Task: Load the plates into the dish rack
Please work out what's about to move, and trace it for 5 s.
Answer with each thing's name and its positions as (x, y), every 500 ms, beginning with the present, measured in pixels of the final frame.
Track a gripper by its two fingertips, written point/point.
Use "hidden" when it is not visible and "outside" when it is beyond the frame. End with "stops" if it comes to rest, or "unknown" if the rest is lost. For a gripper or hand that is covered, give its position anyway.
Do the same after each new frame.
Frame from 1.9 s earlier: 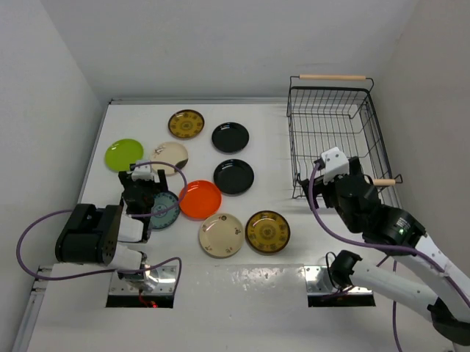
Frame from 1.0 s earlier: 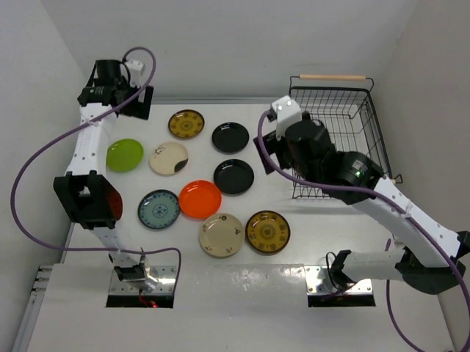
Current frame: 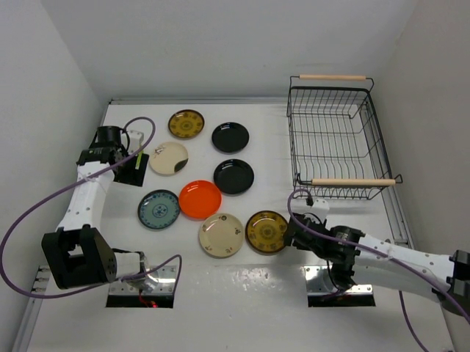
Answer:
yellow patterned plate: (267, 232) (266, 232) (262, 226) (270, 164) (354, 133) hidden (364, 163) hidden hidden (362, 162) (362, 162)
cream floral plate: (221, 235) (220, 235) (217, 237) (211, 241) stops
robot's left gripper: (117, 178)/(140, 183) (116, 177)/(140, 183) (116, 178)/(140, 184) (119, 155)/(142, 160) (127, 131)/(149, 138) (133, 137)/(153, 143) (132, 135)/(152, 140) (132, 136)/(152, 141) (131, 136)/(151, 141) (135, 130)/(155, 136) (153, 121)/(172, 126)
robot's right gripper: (285, 235)/(301, 237) (285, 236)/(288, 237) (279, 233)/(279, 233) (285, 144)/(285, 144) (375, 125)/(375, 125) (387, 139)/(387, 139) (381, 151)/(381, 151) (385, 142)/(385, 142) (381, 148)/(381, 148) (380, 159)/(380, 159) (372, 157)/(387, 155)

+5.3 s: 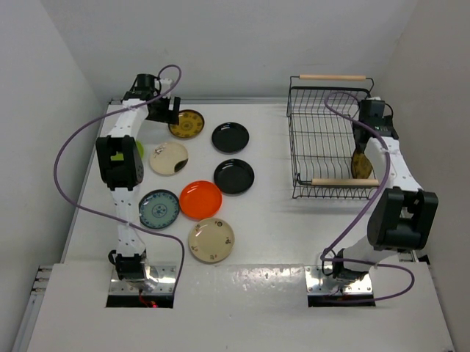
yellow patterned plate: (186, 124) (186, 124) (191, 126) (192, 113) (211, 108) (240, 120) (244, 121) (359, 153) (357, 159) (356, 163) (357, 164)
robot's left gripper: (160, 120)/(178, 123) (164, 122)/(182, 121) (183, 125)/(183, 125) (172, 116)/(172, 116) (198, 86)/(198, 86) (219, 102)/(219, 102) (168, 91)/(190, 100) (164, 107)/(185, 117) (165, 109)/(185, 119) stops
robot's right gripper: (371, 148)/(389, 146) (337, 116)/(363, 109) (329, 97)/(356, 91) (306, 113)/(333, 105) (259, 108)/(279, 105) (249, 115)/(249, 115) (310, 99)/(310, 99) (368, 136)/(368, 136) (365, 157)/(365, 157) (357, 162)/(367, 160) (359, 155)/(372, 152)

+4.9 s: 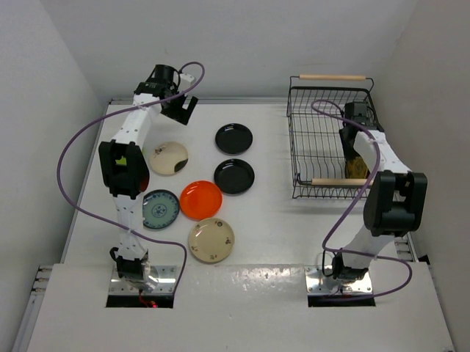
black plate: (234, 177) (234, 177) (234, 177) (234, 177) (234, 172) (233, 164) hidden (347, 160) (348, 165) stops
blue patterned plate: (159, 209) (159, 209) (159, 209) (159, 209) (155, 210) (147, 213) stops
robot's left gripper: (166, 112)/(186, 122) (167, 113)/(186, 122) (162, 125)/(176, 131) (136, 139)/(152, 142) (139, 139)/(155, 142) (139, 136)/(155, 139) (141, 133)/(157, 137) (141, 133)/(157, 137) (162, 134)/(178, 139) (196, 140)/(209, 143) (221, 134)/(229, 136)
robot's right gripper: (359, 157)/(371, 154) (348, 135)/(375, 129) (253, 122)/(276, 116) (242, 168)/(260, 165) (247, 174)/(247, 174) (261, 123)/(261, 123) (369, 121)/(369, 121) (363, 149)/(363, 149) (358, 159)/(362, 158) (347, 155)/(369, 150) (341, 145)/(365, 141)

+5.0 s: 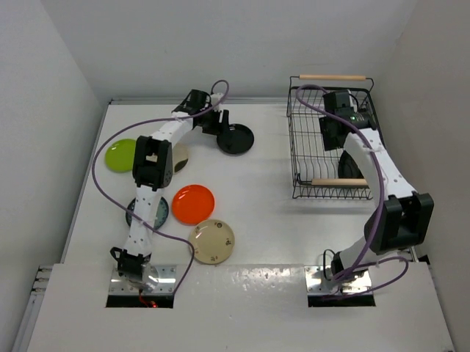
black plate: (235, 139) (245, 137) (246, 129) (253, 124) (304, 134) (343, 155) (342, 165) (345, 165) stops
cream plate with dark patch: (169, 158) (169, 158) (169, 158) (169, 158) (169, 158) (169, 158) (169, 158) (169, 158) (170, 158) (180, 152) (202, 140)
robot's left gripper: (219, 134)/(229, 135) (225, 134)/(225, 134) (234, 110)/(234, 110) (220, 105)/(231, 114) (148, 108)/(170, 114) (138, 124)/(160, 129) (139, 130)/(161, 135) (142, 139)/(162, 144) (154, 151)/(158, 153) (161, 151)/(161, 151) (198, 115)/(198, 115)
robot's right gripper: (340, 145)/(365, 141) (319, 138)/(346, 134) (253, 128)/(271, 124) (259, 127)/(260, 127) (344, 100)/(345, 100) (353, 157)/(354, 157) (347, 166)/(351, 166) (336, 160)/(362, 157) (330, 133)/(359, 130) (304, 146)/(331, 143) (248, 133)/(270, 129)

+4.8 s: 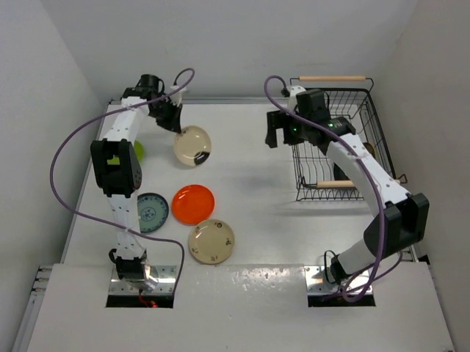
cream plate with dark patch: (192, 145) (215, 133) (250, 119) (335, 133) (337, 163) stops
robot's left gripper: (181, 131)/(181, 131) (214, 113)/(214, 113) (185, 106)/(202, 114) (158, 110)/(179, 118) (156, 110)/(178, 119) (156, 111)/(177, 119) (155, 112)/(177, 121) (155, 112)/(177, 121) (154, 111)/(175, 121) (128, 141)/(152, 149) (101, 173)/(129, 179)
robot's right gripper: (268, 139)/(292, 135) (234, 132)/(247, 130) (263, 122)/(264, 122) (345, 138)/(346, 138) (344, 162)/(345, 162) (345, 169)/(346, 168) (338, 170)/(350, 168) (345, 161)/(357, 159) (329, 146)/(357, 141) (233, 168)/(249, 160) (233, 238)/(245, 230)

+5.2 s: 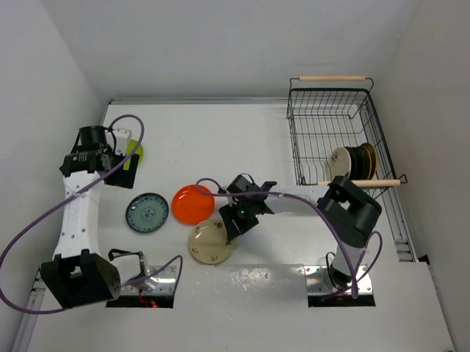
cream floral plate: (211, 241) (217, 240) (261, 204) (327, 144) (331, 161) (331, 167) stops
blue patterned plate: (147, 213) (147, 213) (147, 213) (147, 213) (147, 213) (147, 213) (147, 213) (147, 213) (147, 209) (154, 182) (173, 142)
robot's left gripper: (100, 177)/(128, 183) (92, 186)/(123, 190) (89, 185)/(120, 188) (87, 159)/(118, 163) (96, 165)/(123, 169) (97, 166)/(124, 171) (95, 159)/(119, 161) (132, 183)/(145, 192) (134, 199)/(140, 205) (131, 166)/(131, 166) (181, 138)/(181, 138)
robot's right gripper: (231, 238)/(241, 233) (232, 237)/(232, 237) (264, 178)/(264, 178) (344, 129)/(344, 129) (346, 152)/(346, 152) (341, 163)/(344, 162) (325, 146)/(351, 141) (298, 136)/(328, 127) (273, 149)/(299, 134) (262, 158)/(288, 142) (207, 151)/(226, 137)

